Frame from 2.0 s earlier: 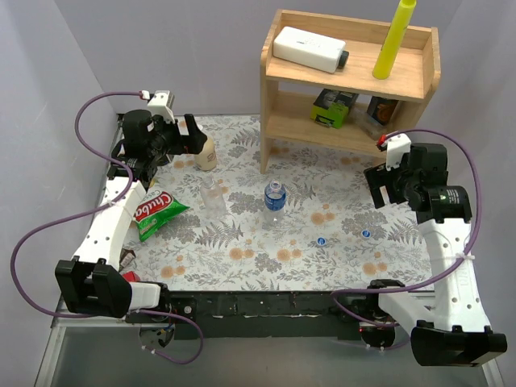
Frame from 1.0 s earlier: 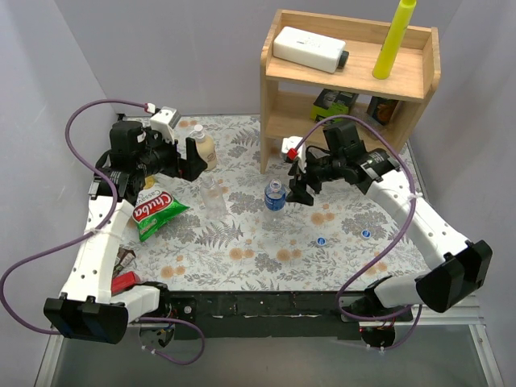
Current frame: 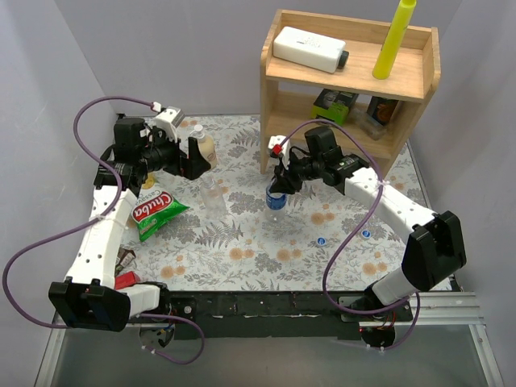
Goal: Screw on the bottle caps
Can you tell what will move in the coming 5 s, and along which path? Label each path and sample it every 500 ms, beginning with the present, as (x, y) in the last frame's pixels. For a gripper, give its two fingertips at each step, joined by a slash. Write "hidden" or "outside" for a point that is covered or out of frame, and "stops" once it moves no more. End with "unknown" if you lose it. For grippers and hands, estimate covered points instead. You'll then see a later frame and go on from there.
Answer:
clear bottle with blue label: (276, 201) (275, 176) (276, 184) (276, 182) (275, 177) (267, 174) (261, 159) (260, 159) (259, 158) (261, 168) (266, 198)
robot's left gripper: (188, 156)/(211, 165) (250, 170)/(258, 198) (275, 174)/(279, 204) (276, 177)/(280, 206) (277, 186)/(280, 200) (267, 188)/(273, 200) (261, 173)/(269, 184) (260, 173)/(269, 183) (260, 173)/(268, 183) (259, 174)/(268, 184) (264, 207)/(268, 220)
robot's right gripper: (270, 188)/(271, 181) (279, 167)/(280, 156) (278, 173)/(278, 162) (278, 170)/(278, 160) (278, 175)/(283, 146) (315, 216)/(321, 192) (321, 243)/(318, 225) (323, 250)/(319, 234) (320, 248)/(316, 236) (321, 249)/(318, 240) (312, 201)/(311, 191)

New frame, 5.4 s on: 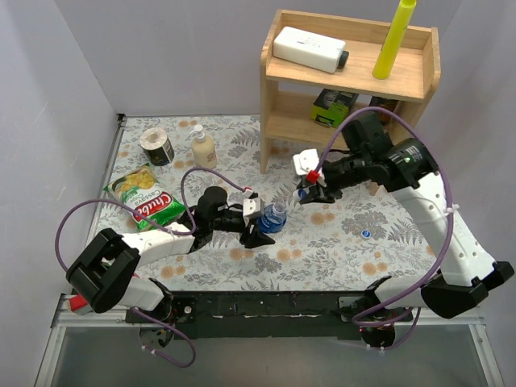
clear bottle with blue label: (270, 221) (270, 225) (269, 227) (269, 228) (267, 233) (267, 230) (265, 229) (263, 229) (263, 229) (263, 227) (268, 224)
blue bottle cap: (302, 194) hidden hidden hidden hidden hidden hidden hidden hidden hidden (277, 206)
robot's left gripper: (274, 227)/(275, 241) (274, 225)/(274, 240) (270, 228)/(271, 243) (271, 229)/(271, 244) (270, 232)/(271, 247) (268, 231)/(270, 245) (263, 233)/(268, 246) (262, 235)/(267, 247) (262, 235)/(267, 247) (266, 230)/(271, 243) (273, 232)/(276, 245)
robot's right gripper: (299, 201)/(297, 190) (283, 217)/(279, 207) (286, 223)/(281, 214) (283, 223)/(278, 213) (281, 229)/(276, 219) (278, 227)/(275, 217) (275, 220)/(277, 211) (271, 217)/(274, 209) (270, 215)/(273, 207) (265, 229)/(271, 205) (279, 211)/(279, 177)

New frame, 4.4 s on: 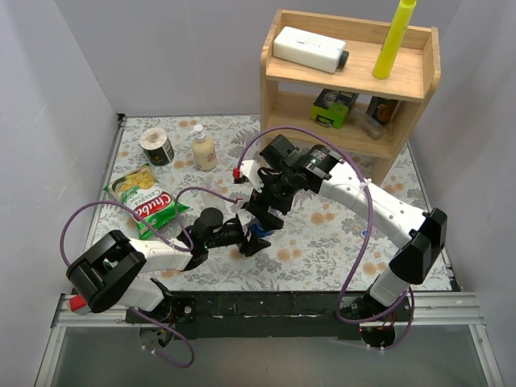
clear bottle with blue label: (262, 227) (267, 225) (272, 219) (277, 213) (278, 212) (277, 212) (274, 215) (274, 221) (274, 226) (275, 227) (275, 222)
blue bottle cap: hidden (276, 206) (281, 200) (286, 194) (288, 193) (287, 193) (284, 197) (286, 206) hidden hidden hidden
robot's left gripper: (266, 231)/(271, 243) (272, 233)/(275, 246) (279, 226)/(282, 239) (280, 224)/(283, 237) (280, 225)/(283, 237) (279, 226)/(282, 238) (277, 224)/(280, 236) (273, 229)/(275, 243) stops
robot's right gripper: (264, 229)/(271, 205) (281, 210)/(284, 177) (272, 221)/(269, 190) (274, 221)/(271, 189) (274, 221)/(273, 189) (277, 221)/(276, 191) (285, 223)/(285, 196) (301, 206)/(298, 184) (300, 224)/(289, 205) (296, 229)/(286, 215) (292, 223)/(286, 215)

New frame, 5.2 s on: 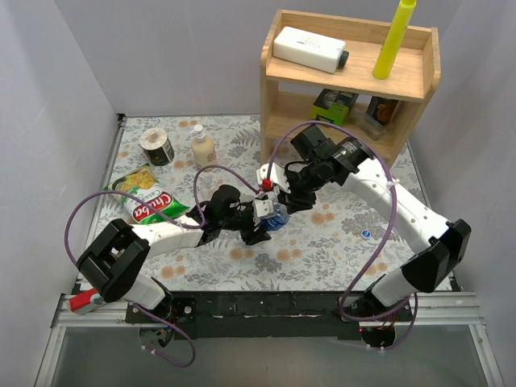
clear bottle with blue label: (275, 218) (271, 211) (272, 207) (279, 218) (279, 227) (278, 228) (277, 222) (276, 217) (274, 214) (277, 212) (281, 224)
blue bottle cap: hidden hidden hidden (291, 202) hidden hidden hidden (289, 199) hidden (288, 190) hidden
robot's left gripper: (269, 223)/(272, 237) (264, 222)/(272, 232) (270, 216)/(277, 226) (274, 229)/(277, 241) (274, 233)/(274, 247) (276, 232)/(275, 246) (273, 234)/(273, 247) (270, 225)/(276, 236) (268, 225)/(275, 235) (274, 226)/(279, 237) (279, 231)/(277, 245)
robot's right gripper: (286, 213)/(284, 204) (277, 195)/(280, 190) (275, 198)/(285, 185) (303, 211)/(301, 181) (300, 226)/(289, 205) (301, 229)/(291, 214) (296, 224)/(292, 215) (287, 201)/(288, 195) (283, 197)/(286, 193) (294, 179)/(303, 163) (310, 230)/(299, 205)

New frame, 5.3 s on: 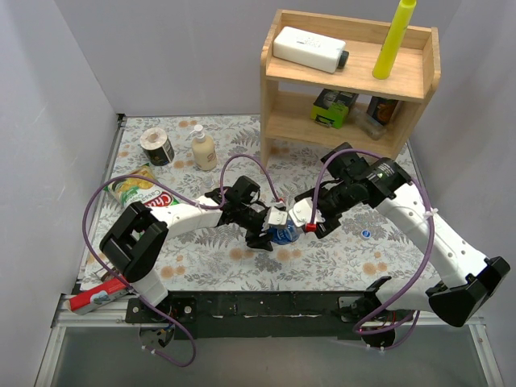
clear bottle with blue label: (283, 232) (282, 232) (281, 232) (281, 231) (280, 223) (279, 215) (277, 210) (281, 210) (284, 208) (287, 205) (290, 200)
blue bottle cap: hidden hidden hidden hidden (298, 204) hidden hidden hidden (297, 191) (299, 187) (301, 180)
robot's left gripper: (276, 236)/(273, 249) (277, 236)/(274, 249) (275, 235)/(273, 248) (276, 234)/(274, 247) (274, 230)/(275, 243) (274, 220)/(278, 232) (267, 219)/(273, 231) (280, 215)/(283, 228) (286, 213)/(288, 228) (289, 212)/(291, 225) (291, 206)/(295, 220)
robot's right gripper: (310, 230)/(298, 211) (306, 234)/(298, 223) (305, 232)/(298, 222) (305, 230)/(298, 221) (297, 218)/(294, 209) (288, 200)/(290, 193) (285, 197)/(289, 192) (297, 204)/(299, 184) (289, 206)/(288, 187) (287, 205)/(286, 189) (287, 188)/(289, 179)

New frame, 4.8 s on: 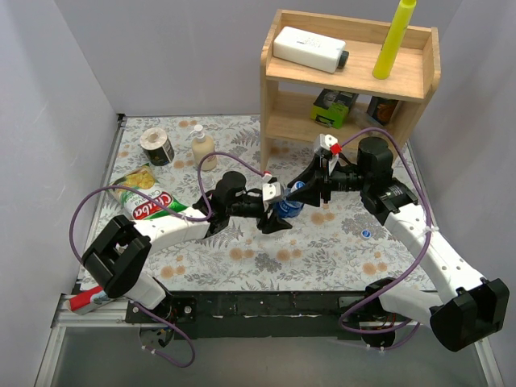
clear bottle with blue label: (288, 204) (288, 194) (278, 188) (280, 195) (281, 190) (283, 186) (286, 188) (299, 189) (318, 184) (318, 188) (318, 189)
blue bottle cap: (299, 185) (298, 173) (288, 169) (290, 176) (292, 172) (294, 167) (295, 169) (303, 169) (319, 163) (322, 166) (323, 167)
robot's left gripper: (290, 211)/(292, 225) (292, 204)/(298, 217) (281, 202)/(283, 215) (284, 205)/(284, 218) (284, 199)/(285, 212) (282, 194)/(288, 206) (281, 195)/(288, 207) (276, 188)/(290, 213) (268, 201)/(281, 225) stops
robot's right gripper: (286, 195)/(287, 185) (289, 185)/(295, 173) (294, 195)/(296, 170) (286, 185)/(287, 172) (286, 178)/(287, 169) (289, 174)/(292, 166) (289, 175)/(293, 168) (301, 174)/(306, 167) (319, 165)/(324, 159) (318, 171)/(324, 166) (318, 174)/(325, 166)

